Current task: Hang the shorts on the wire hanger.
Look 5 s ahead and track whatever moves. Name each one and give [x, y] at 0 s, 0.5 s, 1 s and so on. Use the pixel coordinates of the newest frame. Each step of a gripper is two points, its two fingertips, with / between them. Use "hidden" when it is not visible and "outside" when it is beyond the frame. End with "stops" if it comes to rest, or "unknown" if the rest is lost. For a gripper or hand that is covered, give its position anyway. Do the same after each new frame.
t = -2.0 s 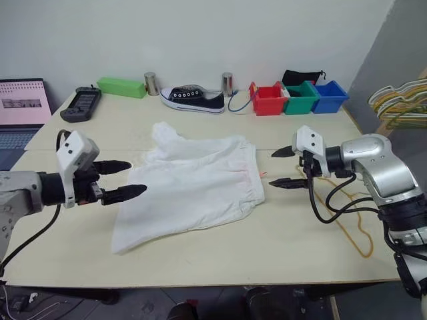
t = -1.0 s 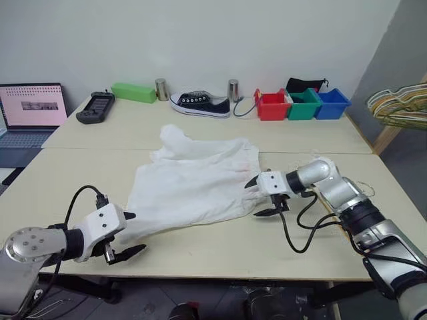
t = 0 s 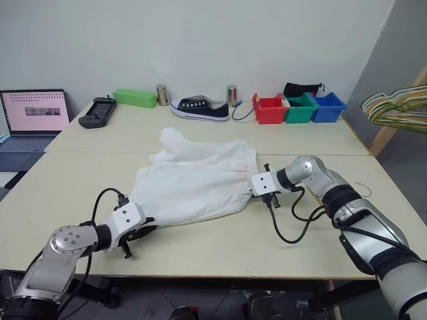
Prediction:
white shorts: [191, 182] [190, 144] [188, 96] [185, 97] [191, 173] [202, 193] [206, 204] [201, 209] [192, 214] [180, 217] [181, 217]
yellow wire hanger: [336, 199] [337, 199] [337, 199] [336, 198] [336, 198] [342, 202] [344, 204] [345, 205] [327, 196] [312, 191] [313, 192]
left gripper: [157, 226]/[155, 219] [144, 148]/[142, 145] [129, 53]/[127, 50] [113, 87]/[111, 86] [144, 225]/[142, 222] [140, 240]/[139, 237] [151, 247]/[152, 236] [171, 248]/[178, 213] [249, 209]/[244, 177] [252, 215]/[247, 183] [251, 215]/[246, 184]
right gripper: [252, 195]/[252, 191] [249, 135]/[249, 132] [246, 61]/[246, 58] [240, 75]/[241, 72] [243, 194]/[244, 191] [255, 238]/[256, 232] [263, 249]/[265, 233] [272, 232]/[272, 204] [316, 197]/[331, 181] [324, 208]/[342, 198] [326, 213]/[338, 207]

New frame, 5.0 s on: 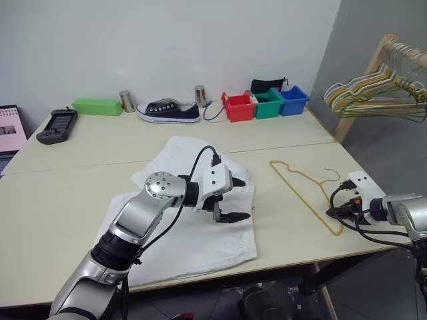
white shorts: [181, 217] [181, 217] [173, 222] stops
yellow wire hanger: [313, 192] [315, 192] [290, 140] [262, 124] [233, 120] [232, 122] [231, 125] [236, 135] [242, 145] [242, 139] [242, 142]
left gripper: [251, 215]/[246, 184] [251, 215]/[246, 183] [230, 171]/[221, 145] [214, 145]/[205, 120] [214, 160]/[208, 138] [210, 156]/[208, 147] [206, 151]/[205, 148] [200, 142]/[199, 139] [209, 139]/[209, 136] [209, 139]/[209, 135] [211, 144]/[211, 127]
right gripper: [326, 213]/[338, 207] [333, 211]/[336, 209] [327, 152]/[328, 149] [296, 116]/[297, 114] [269, 110]/[270, 107] [268, 111]/[269, 108] [266, 119]/[268, 111] [271, 148]/[277, 122] [281, 153]/[288, 131] [284, 145]/[284, 141] [282, 147]/[283, 143]

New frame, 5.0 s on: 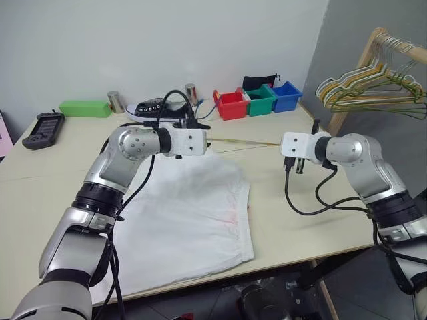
white shorts: [174, 223] [177, 220] [178, 219] [179, 217] [183, 214] [187, 212] [189, 210] [190, 208] [188, 207] [180, 207] [173, 208]
yellow wire hanger: [242, 142] [286, 173] [310, 201] [303, 220] [298, 232] [292, 233] [287, 216] [288, 193] [272, 170] [239, 155] [215, 146]
left gripper: [211, 144]/[211, 127] [213, 181]/[205, 154] [216, 214]/[204, 183] [211, 225]/[199, 195] [207, 230]/[196, 198] [206, 230]/[195, 198] [206, 226]/[195, 194] [207, 224]/[196, 192] [201, 203]/[194, 171] [193, 173]/[192, 141] [185, 155]/[188, 127]
right gripper: [282, 147]/[283, 143] [317, 209]/[317, 206] [334, 258]/[334, 256] [322, 283]/[322, 280] [317, 298]/[318, 295] [304, 293]/[305, 289] [285, 263]/[286, 260] [279, 234]/[279, 231] [281, 209]/[282, 207] [266, 183]/[266, 181] [256, 166]/[256, 164]

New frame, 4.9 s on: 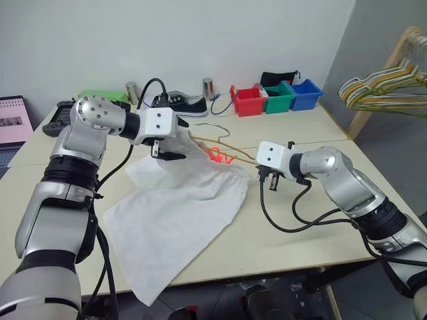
white shorts: [173, 207] [170, 211] [169, 211] [164, 217] [163, 215] [165, 213] [170, 214] [174, 215] [179, 217] [205, 201] [230, 185]
yellow wire hanger: [216, 147] [208, 146] [209, 141] [206, 147] [185, 146] [185, 143] [184, 153] [182, 163] [182, 173] [196, 166] [209, 159]
left gripper: [186, 157]/[189, 125] [182, 148]/[182, 135] [185, 147]/[183, 142] [175, 158]/[174, 154] [161, 167]/[158, 163] [160, 165]/[157, 162] [158, 175]/[155, 171] [155, 184]/[153, 181] [153, 193]/[151, 189] [172, 186]/[170, 182] [191, 179]/[189, 175]
right gripper: [256, 167]/[257, 165] [254, 162]/[255, 159] [256, 156]/[256, 153] [257, 162]/[264, 134] [263, 183]/[274, 166] [222, 183]/[223, 181] [229, 179]/[230, 177] [236, 176]/[237, 174] [243, 172]/[244, 170] [235, 167]/[237, 162] [227, 161]/[229, 153]

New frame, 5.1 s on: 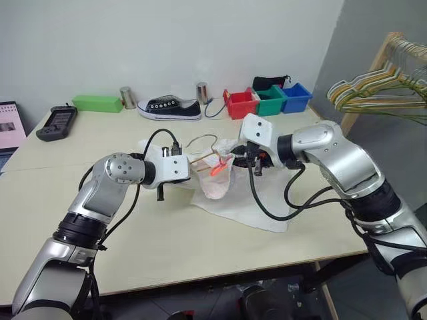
white shorts: [230, 185] [230, 185] [230, 185] [231, 185] [235, 186] [236, 186] [259, 165] [319, 164] [366, 158] [371, 155] [378, 169]
yellow wire hanger: [210, 158] [214, 161] [217, 165] [221, 165] [225, 162] [233, 160] [292, 148] [364, 140] [409, 125] [406, 126] hidden
left gripper: [191, 178]/[189, 175] [191, 179]/[189, 175] [190, 180]/[189, 176] [192, 179]/[190, 174] [201, 177]/[195, 166] [201, 173]/[199, 140] [230, 160]/[216, 131] [312, 142]/[291, 111] [341, 132]/[317, 100] [340, 130]/[317, 97] [301, 139]/[274, 114]
right gripper: [230, 163]/[230, 151] [241, 163]/[241, 154] [252, 164]/[252, 158] [260, 164]/[260, 161] [266, 163]/[266, 161] [273, 172]/[274, 169] [302, 188]/[304, 185] [361, 177]/[363, 176] [398, 159]/[401, 158] [397, 155]/[400, 154] [361, 154]/[375, 151]

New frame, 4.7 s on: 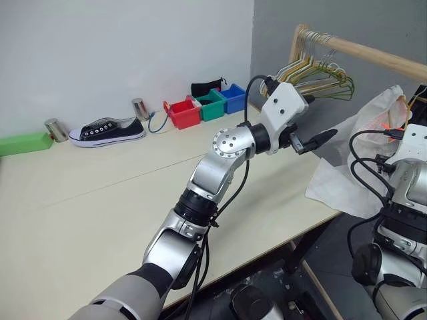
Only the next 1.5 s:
white shorts: [370, 155] [382, 178] [394, 201] [408, 225]
left gripper: [338, 131]/[315, 98] [277, 145]/[247, 125] [215, 159]/[179, 151] [174, 172]/[135, 172]
right gripper: [394, 153]/[400, 151] [340, 155]/[358, 151] [286, 157]/[317, 152] [252, 162]/[289, 156]

